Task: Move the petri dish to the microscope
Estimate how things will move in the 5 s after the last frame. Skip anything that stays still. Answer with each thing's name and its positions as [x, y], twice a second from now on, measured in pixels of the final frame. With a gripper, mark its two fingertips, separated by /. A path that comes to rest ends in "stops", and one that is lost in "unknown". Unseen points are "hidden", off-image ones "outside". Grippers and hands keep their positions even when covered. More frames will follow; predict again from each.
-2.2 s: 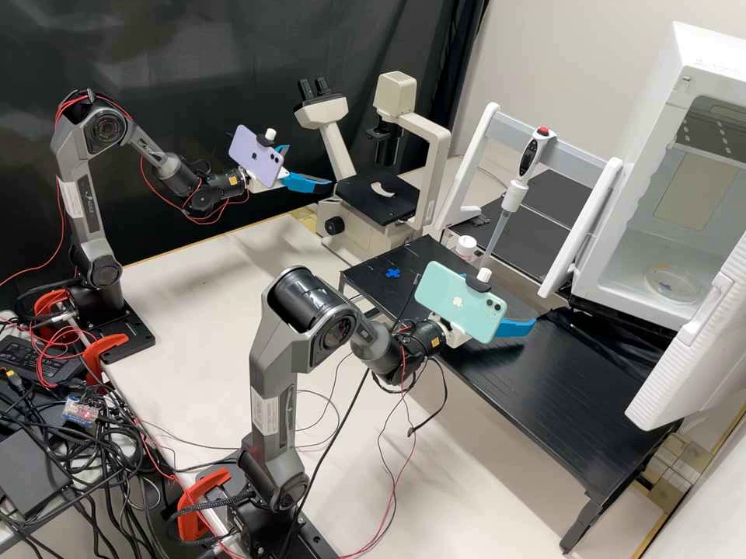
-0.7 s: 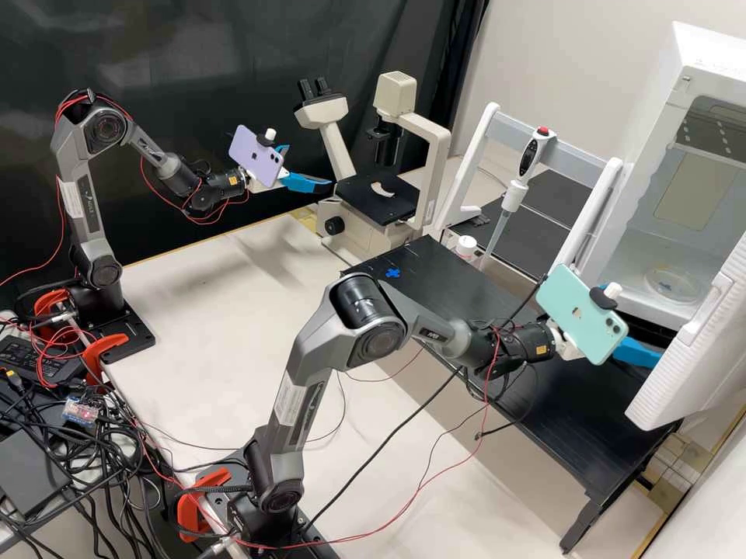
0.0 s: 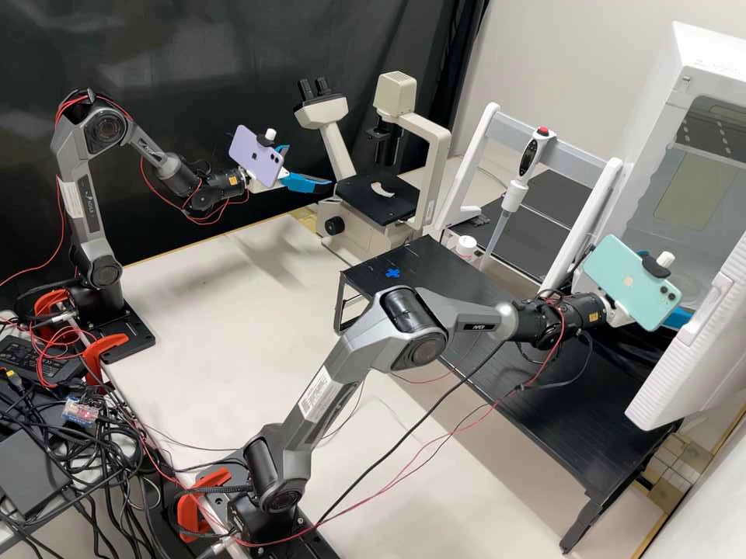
robot's right gripper: [712, 320]/[655, 260] [687, 306]/[625, 258] [694, 315]/[631, 268] [697, 316]/[633, 270] [706, 316]/[643, 269] [718, 327]/[658, 277] [708, 317]/[668, 285] [706, 316]/[667, 283] [703, 319]/[664, 287] [704, 319]/[664, 287] [698, 315]/[657, 282]

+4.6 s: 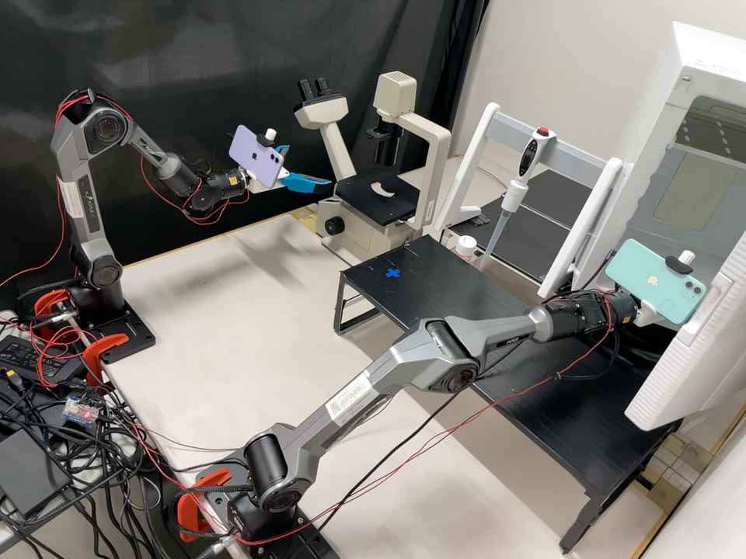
clear petri dish: hidden hidden [661, 299] [634, 319] [589, 314] hidden hidden hidden [423, 186] [424, 186] hidden
robot's right gripper: [703, 319]/[664, 286] [696, 314]/[655, 282] [684, 318]/[642, 285] [662, 332]/[620, 297] [612, 334]/[568, 300] [556, 295]/[509, 270] [484, 232]/[435, 218] [455, 194]/[407, 186] [445, 182]/[399, 173] [445, 183]/[401, 172] [412, 178]/[368, 170]

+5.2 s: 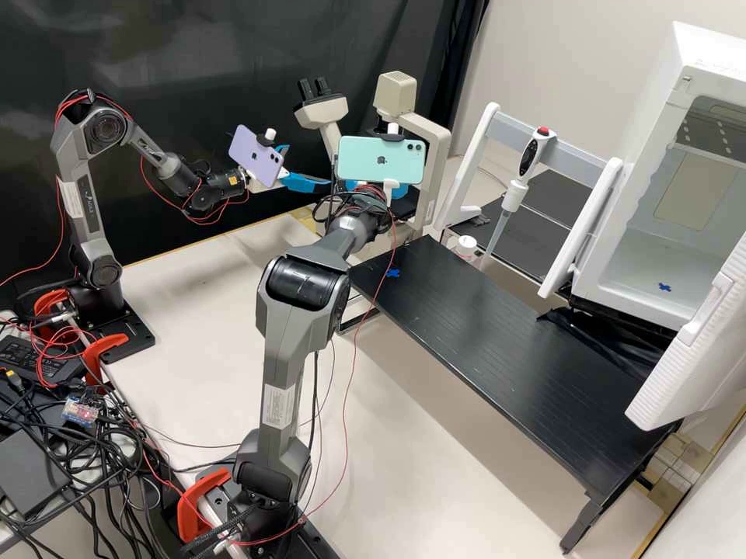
robot's right gripper: [403, 179]/[359, 173] [400, 175]/[358, 170] [395, 171]/[355, 165] [398, 178]/[359, 173] [420, 184]/[381, 181] [401, 179]/[363, 170] [391, 182]/[352, 175] [393, 189]/[354, 183] [406, 194]/[368, 188] [416, 198]/[357, 188] [418, 197]/[359, 190]

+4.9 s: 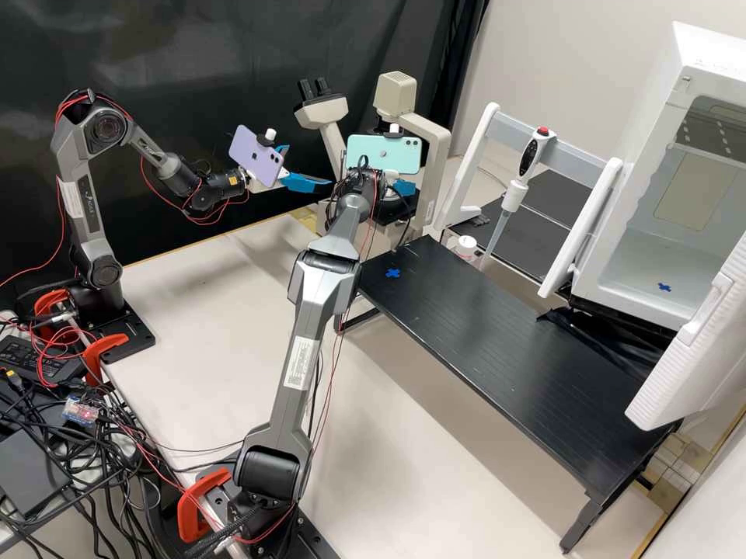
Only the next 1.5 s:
robot's right gripper: [417, 199]/[358, 191] [415, 191]/[353, 187] [430, 193]/[365, 188] [492, 211]/[423, 196]

